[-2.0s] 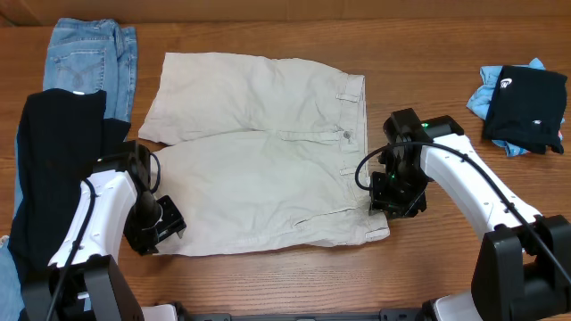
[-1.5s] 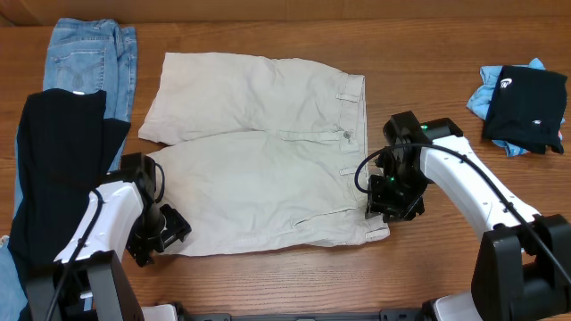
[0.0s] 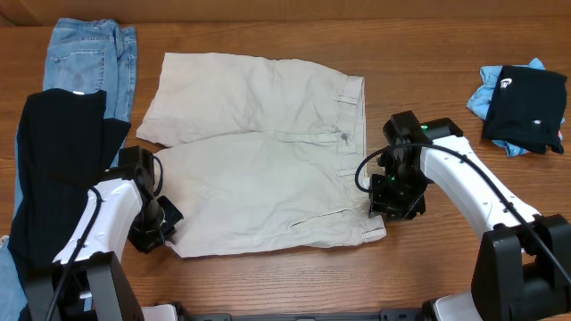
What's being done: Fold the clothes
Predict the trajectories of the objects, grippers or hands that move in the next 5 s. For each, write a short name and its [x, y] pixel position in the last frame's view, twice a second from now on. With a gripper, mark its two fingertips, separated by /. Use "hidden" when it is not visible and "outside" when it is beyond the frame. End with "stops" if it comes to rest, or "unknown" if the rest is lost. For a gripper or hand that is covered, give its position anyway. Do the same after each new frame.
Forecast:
beige shorts: [261, 156] [261, 156] [263, 153] [268, 142] [276, 147] [267, 150] [266, 151] [266, 151] [266, 152] [267, 147] [270, 139]
robot's left gripper: [165, 242]/[165, 242] [165, 242]/[165, 242] [161, 236]/[161, 236] [151, 202]/[151, 202] [142, 190]/[143, 190] [141, 177]/[142, 176] [143, 179]/[143, 179] [143, 180]/[143, 180] [143, 180]/[144, 180] [136, 171]/[137, 170] [134, 127]/[136, 126]
robot's right gripper: [371, 217]/[386, 220] [370, 223]/[377, 225] [379, 200]/[379, 200] [408, 164]/[408, 165] [429, 147]/[429, 147] [427, 130]/[428, 130] [385, 142]/[396, 143] [353, 149]/[367, 150] [338, 158]/[339, 158] [374, 133]/[374, 133] [381, 102]/[382, 102]

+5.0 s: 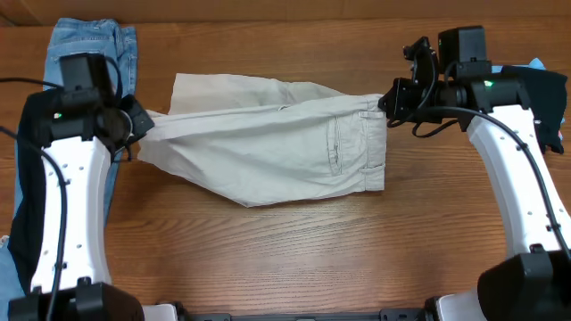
robot's left gripper: [133, 128]/[134, 127] [152, 116]/[154, 114] [150, 110]/[170, 97] [165, 108]/[181, 99] [214, 114]/[221, 112] [192, 110]/[215, 102] [161, 115]/[185, 103] [157, 102]/[183, 91] [172, 91]/[175, 90] [166, 68]/[176, 63] [165, 120]/[173, 116]
robot's right gripper: [381, 103]/[382, 103] [381, 91]/[381, 91] [379, 83]/[381, 83] [379, 93]/[398, 97] [341, 121]/[350, 122] [337, 138]/[346, 139] stops

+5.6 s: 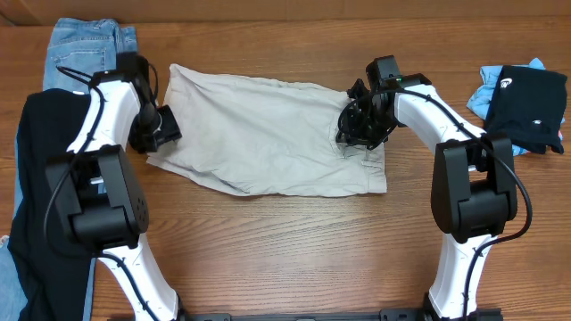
beige shorts: [265, 134] [266, 135] [267, 137] [267, 137] [267, 137] [283, 135] [304, 133] [316, 126] [308, 117] [283, 121] [270, 125]
robot's left gripper: [157, 151]/[175, 142] [158, 166]/[158, 166] [153, 169]/[153, 169] [123, 150]/[150, 137] [139, 146]/[167, 133] [140, 146]/[168, 133] [142, 147]/[165, 136] [143, 147]/[167, 136] stops
robot's right gripper: [339, 141]/[349, 142] [340, 141]/[350, 142] [347, 138]/[361, 140] [403, 106]/[429, 114] [377, 153]/[403, 163] [347, 163]/[365, 170] [378, 161]/[379, 162] [433, 118]/[434, 119] [359, 93]/[360, 93] [279, 117]/[281, 116] [250, 129]/[251, 129]

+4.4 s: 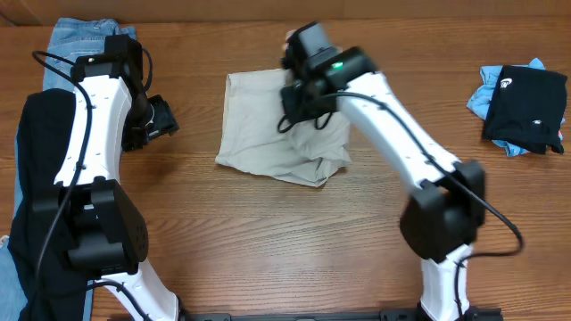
beige shorts: [285, 121] [273, 122] [260, 136] [259, 137] [259, 137] [258, 138] [258, 140] [257, 142] [255, 142] [252, 142] [248, 141]
robot's left gripper: [142, 147]/[169, 134] [142, 146]/[169, 133] [142, 145]/[170, 132] [163, 125]/[164, 125] [204, 121]/[204, 121] [217, 126]/[217, 126] [226, 123]/[226, 123] [227, 122]/[228, 122] [227, 123]/[227, 123] [224, 123]/[225, 123] [184, 125]/[216, 120]
robot's right gripper: [289, 114]/[291, 114] [254, 123]/[255, 123] [243, 142]/[244, 142] [244, 144]/[245, 144] [244, 144]/[245, 144] [244, 144]/[245, 144] [244, 147]/[245, 147] [225, 154]/[226, 154] [213, 160]/[225, 147] [266, 114]/[282, 107] [277, 138]/[291, 132]

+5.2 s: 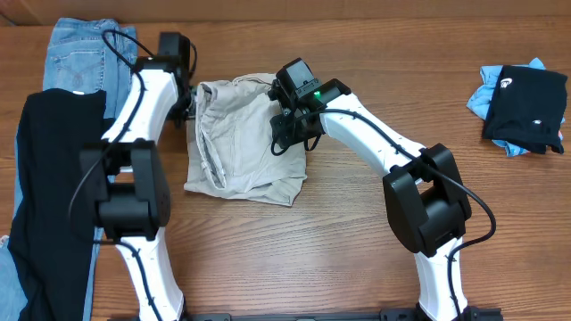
beige shorts: [246, 141] [244, 141] [242, 142] [240, 142] [238, 143] [246, 160] [247, 164] [253, 164] [259, 163] [265, 163] [278, 148]
robot's left gripper: [164, 117]/[204, 111] [114, 98]/[159, 83] [171, 95]/[212, 88] [197, 108]/[232, 104] [196, 122]/[231, 118] [199, 167]/[219, 162] [185, 119]/[226, 110] [188, 113]/[227, 115] [216, 144]/[221, 143] [234, 138]/[235, 138] [239, 136]/[261, 121]
robot's right gripper: [275, 140]/[290, 134] [275, 140]/[289, 135] [280, 134]/[296, 129] [263, 159]/[278, 154] [271, 190]/[286, 188] [305, 144]/[320, 145] [319, 106]/[336, 106] [315, 135]/[340, 140] [307, 166]/[333, 173] [319, 170]/[346, 175] [332, 155]/[363, 160]

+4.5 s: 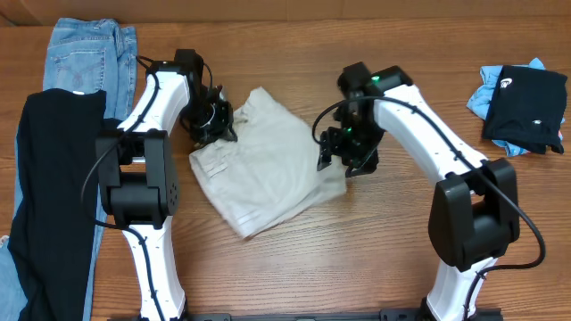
beige shorts: [265, 163] [278, 148] [280, 142] [275, 143] [269, 144] [270, 144] [326, 119] [458, 61] [527, 90] [528, 109] [533, 116]
robot's left gripper: [234, 138]/[235, 138] [239, 136]/[261, 121] [222, 147]/[253, 127] [219, 147]/[251, 128] [216, 150]/[248, 132] [209, 152]/[244, 136] [195, 116]/[234, 105] [194, 122]/[234, 110] [195, 125]/[234, 113] stops
robot's right gripper: [319, 170]/[346, 175] [332, 155]/[363, 160] [327, 152]/[358, 159] [316, 157]/[344, 165] [303, 153]/[325, 160] [321, 154]/[321, 154] [374, 102]/[374, 102] [491, 49]/[491, 49] outside outside outside

